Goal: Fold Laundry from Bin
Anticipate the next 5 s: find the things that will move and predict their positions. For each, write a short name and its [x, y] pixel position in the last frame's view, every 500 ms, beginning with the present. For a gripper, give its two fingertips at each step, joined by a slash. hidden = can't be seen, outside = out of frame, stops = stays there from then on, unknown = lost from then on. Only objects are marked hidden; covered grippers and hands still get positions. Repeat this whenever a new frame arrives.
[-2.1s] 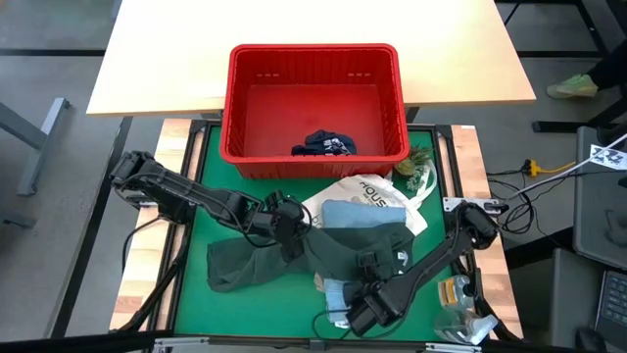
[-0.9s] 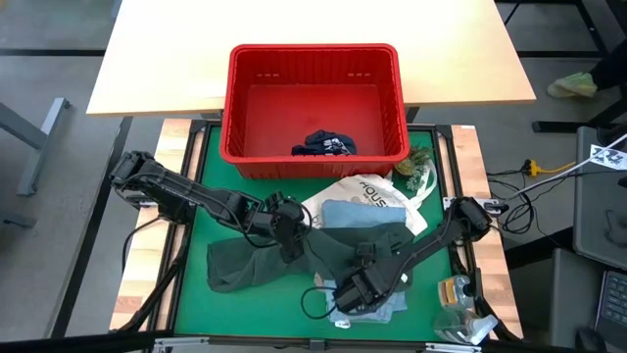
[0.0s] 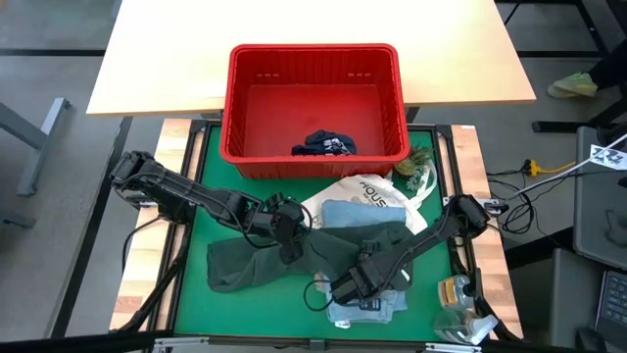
dark green shirt: [312, 256] [312, 256] [312, 256] [312, 256] [312, 257] [315, 264] [318, 271] [321, 277] [321, 277] [323, 276] [326, 273]
robot's left gripper: [305, 229]/[305, 229] [305, 229]/[305, 229] [305, 229]/[305, 229] [305, 229]/[305, 229] [304, 233]/[304, 234] [303, 231]/[303, 240] [279, 276]/[277, 284] [258, 310]/[256, 320] [265, 307]/[264, 315] [275, 279]/[275, 287] [283, 251]/[284, 258]
robot's right gripper: [368, 280]/[368, 265] [362, 273]/[363, 262] [376, 279]/[376, 268] [363, 275]/[362, 263] [361, 272]/[361, 271] [365, 297]/[365, 296] [371, 327]/[371, 327] [387, 345]/[387, 344] stops

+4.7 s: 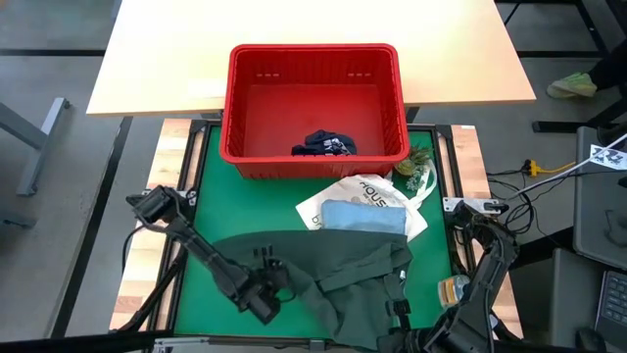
dark green shirt: [324, 276] [327, 272] [326, 272] [325, 272] [325, 272] [325, 272] [325, 272] [321, 275] [316, 279] [313, 286] [310, 293]
robot's left gripper: [281, 268]/[282, 275] [283, 249]/[284, 256] [277, 266]/[276, 274] [267, 280]/[266, 288] [274, 263]/[275, 271] [273, 261]/[273, 269] [272, 267]/[272, 267] [265, 279]/[265, 280] [236, 305]/[236, 305] [215, 331]/[215, 331] [217, 346]/[217, 346]
robot's right gripper: [383, 342]/[383, 341] [383, 342]/[383, 341] [384, 341]/[383, 341] [383, 341]/[383, 341] [383, 341]/[383, 341] [383, 341]/[383, 341] [383, 341]/[383, 341] [384, 343]/[384, 342] outside outside outside

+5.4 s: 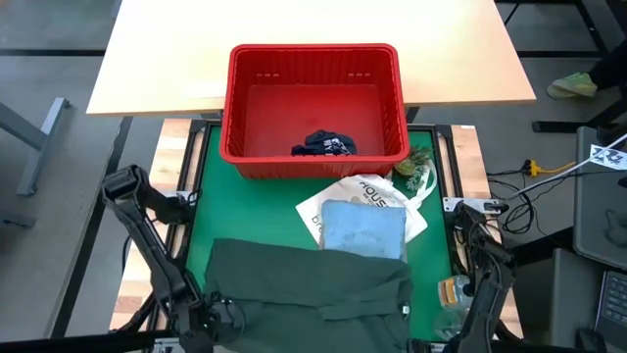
dark green shirt: [308, 299] [308, 290] [310, 285] stops
robot's left gripper: [216, 344]/[216, 344] [217, 298]/[217, 298] [232, 264]/[232, 264] [237, 253]/[237, 253] [241, 247]/[242, 250] [247, 249]/[248, 256] [256, 259]/[257, 266] [253, 265]/[254, 273] stops
robot's right gripper: outside [408, 351]/[408, 351] [406, 321]/[406, 321] [409, 303]/[409, 303] [410, 303]/[410, 303] [409, 306]/[410, 300] [410, 332]/[411, 322] [381, 335]/[382, 325] [381, 321]/[382, 312] [386, 316]/[386, 308] [388, 305]/[388, 304]

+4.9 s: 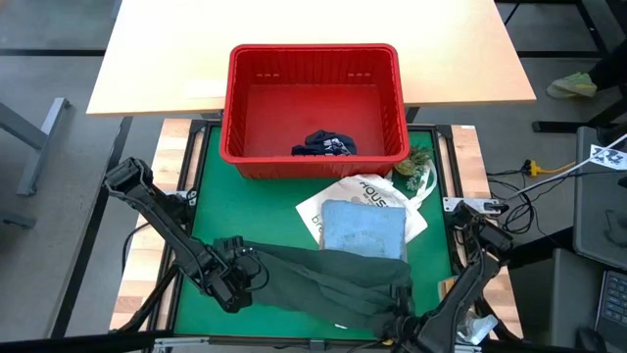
robot's left gripper: [254, 268]/[255, 276] [255, 268]/[256, 276] [255, 268]/[256, 276] [255, 268]/[256, 276] [255, 268]/[256, 276] [256, 264]/[258, 276] [257, 265]/[259, 278] [259, 264]/[261, 277] [264, 257]/[268, 269] [266, 257]/[269, 269] [230, 267]/[237, 277]
robot's right gripper: [387, 310]/[387, 309] [377, 282]/[378, 282] [384, 277]/[384, 277] [399, 264]/[399, 264] [401, 261]/[401, 260] [404, 265]/[405, 261] [405, 271]/[407, 258] stops

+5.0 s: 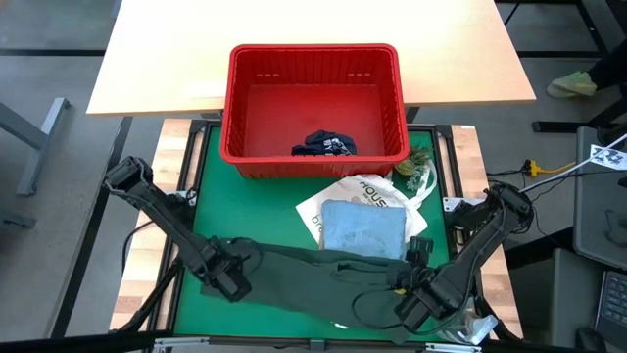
dark green shirt: [312, 284] [312, 284] [312, 284] [313, 284] [315, 284] [331, 287] [347, 290] [359, 294] [364, 296] stops
robot's left gripper: [230, 267]/[237, 277] [209, 271]/[219, 278] [211, 274]/[221, 279] [216, 275]/[223, 278] [226, 278]/[226, 279] [253, 284]/[253, 284] [318, 288]/[318, 288] [359, 304]/[359, 304] [377, 313]/[377, 313] [384, 310]/[384, 312] [389, 302]/[387, 313]
robot's right gripper: [404, 272]/[406, 257] [403, 272]/[405, 258] [400, 274]/[403, 260] [400, 275]/[402, 261] [399, 275]/[402, 260] [399, 273]/[401, 258] [389, 271]/[391, 255] [388, 271]/[389, 255] [388, 271]/[389, 255] [388, 272]/[388, 256] [393, 285]/[392, 269]

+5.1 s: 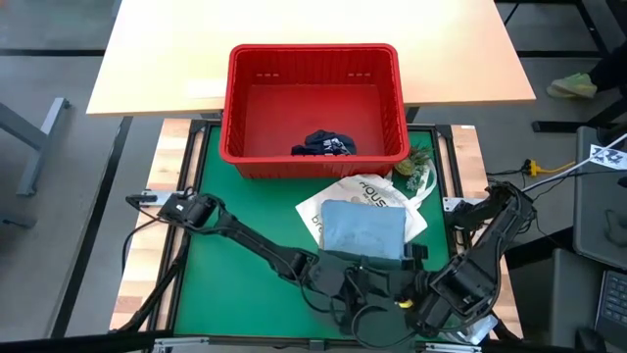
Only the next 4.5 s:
robot's left gripper: [389, 299]/[387, 311] [361, 287]/[358, 299] [351, 299]/[348, 311] [329, 305]/[328, 317] [302, 297]/[305, 307] [301, 303]/[304, 312] [298, 307]/[301, 316] [293, 280]/[296, 289] [305, 280]/[307, 285] [305, 277]/[308, 283]
robot's right gripper: [395, 291]/[395, 275] [402, 297]/[405, 281] [408, 293]/[411, 279] [404, 298]/[405, 287] [409, 286]/[409, 285] [410, 267]/[410, 266] [412, 274]/[413, 266] [419, 279]/[421, 266] [416, 282]/[418, 269] [415, 284]/[417, 271]

